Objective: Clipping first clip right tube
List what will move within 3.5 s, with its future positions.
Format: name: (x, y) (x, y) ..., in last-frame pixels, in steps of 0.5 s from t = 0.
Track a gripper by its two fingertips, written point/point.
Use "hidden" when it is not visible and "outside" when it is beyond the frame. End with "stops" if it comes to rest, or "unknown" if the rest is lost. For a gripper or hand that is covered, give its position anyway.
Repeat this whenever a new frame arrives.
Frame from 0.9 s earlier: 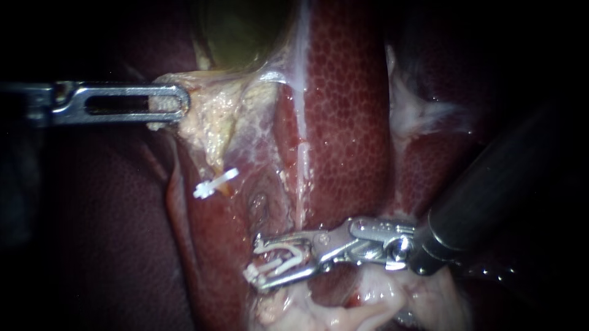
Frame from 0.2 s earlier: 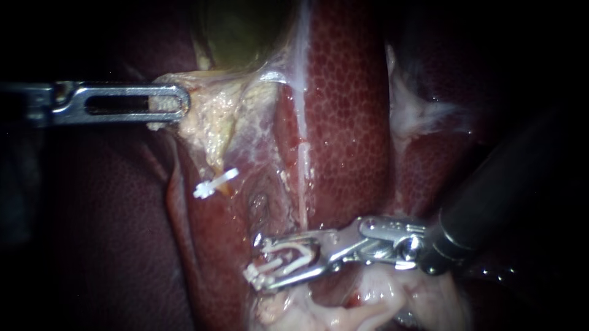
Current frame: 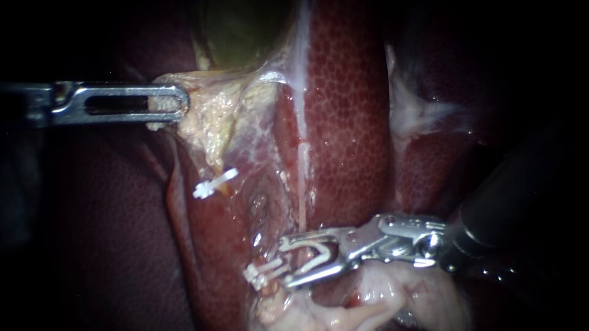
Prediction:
white surgical clip: (309, 256) (334, 248) (331, 246) (314, 246) (305, 247) (300, 249) (296, 253) (293, 256)
right gripper: (281, 243)/(287, 283) (305, 234)/(311, 276) (306, 231)/(308, 273) (289, 233)/(292, 272) (278, 235)/(283, 273) (273, 239)/(278, 275) (268, 249)/(273, 271) (265, 257)/(269, 266)

